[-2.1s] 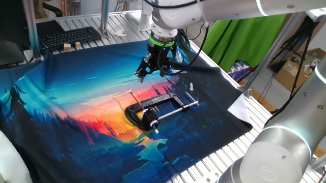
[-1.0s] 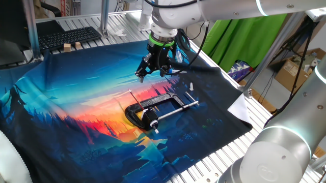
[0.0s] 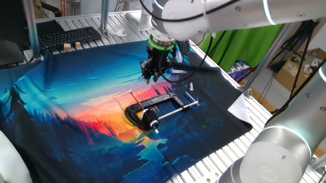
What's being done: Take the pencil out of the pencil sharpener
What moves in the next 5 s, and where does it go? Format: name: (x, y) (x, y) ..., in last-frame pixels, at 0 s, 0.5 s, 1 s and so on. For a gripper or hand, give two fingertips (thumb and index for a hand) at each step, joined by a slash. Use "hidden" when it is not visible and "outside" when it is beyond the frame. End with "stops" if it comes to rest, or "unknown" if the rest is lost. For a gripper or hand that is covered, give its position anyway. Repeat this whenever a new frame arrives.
gripper: (146, 83)/(155, 80) (151, 83)/(151, 83) (150, 83)/(150, 83) (150, 84)/(150, 84) (150, 84)/(150, 84) (147, 86)/(147, 86) (141, 91)/(144, 90) (138, 95)/(142, 94) (137, 98)/(140, 97) (136, 100)/(140, 99) (135, 100)/(139, 100)

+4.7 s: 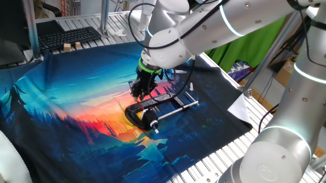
red pencil: (138, 101) (138, 101) (138, 101) (138, 102) (138, 102) (138, 102) (138, 101) (138, 100) (136, 98) (135, 92) (134, 85)
gripper: (136, 100)/(139, 99) (135, 101)/(139, 100) (135, 101)/(139, 100) (135, 101)/(138, 101) (136, 101)/(137, 101) (136, 100)/(137, 100) (135, 99)/(136, 99) (134, 97)/(135, 97) (133, 94)/(134, 93) (131, 88)/(132, 88) (130, 81)/(131, 80)

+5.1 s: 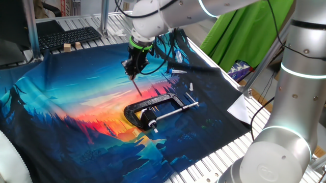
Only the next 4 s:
red pencil: (134, 84) (135, 80) (135, 81) (135, 81) (135, 81) (135, 80) (133, 83) (132, 86) (132, 91)
human hand: outside outside outside outside outside outside outside (44, 2)/(47, 7) (70, 13)/(71, 18)
gripper: (130, 78)/(131, 78) (130, 75)/(131, 74) (130, 75)/(131, 75) (130, 75)/(131, 75) (130, 75)/(131, 75) (130, 75)/(131, 75) (129, 77)/(130, 77) (127, 82)/(128, 81) (127, 87)/(128, 86)

